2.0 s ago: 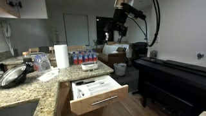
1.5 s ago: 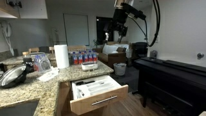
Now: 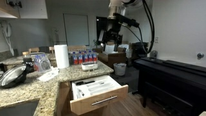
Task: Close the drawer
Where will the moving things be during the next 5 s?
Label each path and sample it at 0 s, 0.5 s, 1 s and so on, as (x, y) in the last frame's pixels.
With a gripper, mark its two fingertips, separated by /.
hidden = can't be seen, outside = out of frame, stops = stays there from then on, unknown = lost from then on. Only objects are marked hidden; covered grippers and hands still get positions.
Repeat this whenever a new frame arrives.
gripper: (115, 52)/(104, 52) (112, 71)/(100, 72) (112, 69)/(100, 71) (111, 69)/(100, 71) (115, 72)/(105, 77) (133, 77)/(128, 86) (135, 77)/(131, 87) (134, 73)/(131, 83) (127, 65)/(129, 73) (125, 70)/(132, 76) (125, 70)/(133, 77)

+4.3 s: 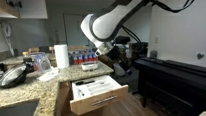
gripper: (125, 67)/(131, 73) (125, 70)/(133, 77) (119, 73)/(127, 80) (107, 80)/(112, 89) (104, 80)/(109, 90) (104, 81)/(109, 91) (105, 88)/(110, 98) (108, 92)/(114, 101) (109, 95)/(114, 103) (107, 98)/(113, 105) (105, 96)/(111, 102)

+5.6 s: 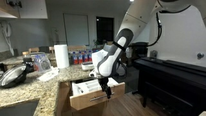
wooden drawer with metal handle: (96, 91) (96, 91) (96, 90) (95, 89) (94, 88) (93, 87) (93, 86) (92, 86) (92, 85) (91, 84) (91, 84)
gripper: (104, 91)/(109, 98) (105, 90)/(110, 97) (106, 88)/(110, 95) (105, 88)/(109, 94) (102, 86)/(106, 93) (100, 85)/(104, 91) (99, 83)/(103, 90) (98, 82)/(101, 90) (96, 83)/(99, 91) (94, 81)/(97, 90) (93, 81)/(95, 89)

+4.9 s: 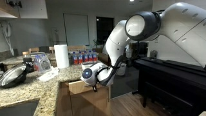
gripper: (93, 81)/(96, 89) (93, 80)/(96, 88) (93, 80)/(96, 88) (94, 80)/(97, 88) (95, 80)/(97, 88) (95, 80)/(98, 88) (93, 81)/(96, 89) (94, 85)/(97, 94) (95, 87)/(97, 92) (94, 86)/(95, 88) (92, 84)/(92, 84)

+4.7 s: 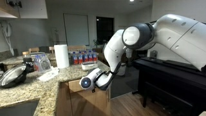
gripper: (93, 86)/(93, 86) (91, 83)/(91, 84) (91, 82)/(91, 83) (91, 83)/(91, 83) (93, 85)/(93, 85) (98, 95)/(98, 98) (94, 93)/(89, 101) (86, 81)/(78, 89) (86, 77)/(75, 82) (90, 82)/(76, 85) (90, 83)/(76, 87)

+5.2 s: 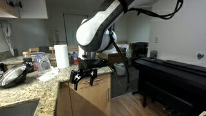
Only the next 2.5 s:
gripper: (90, 85)/(76, 89) (96, 81)/(83, 85) (111, 71)/(98, 74) (120, 60)/(109, 62) (124, 57)/(113, 58) (124, 57)/(113, 58)

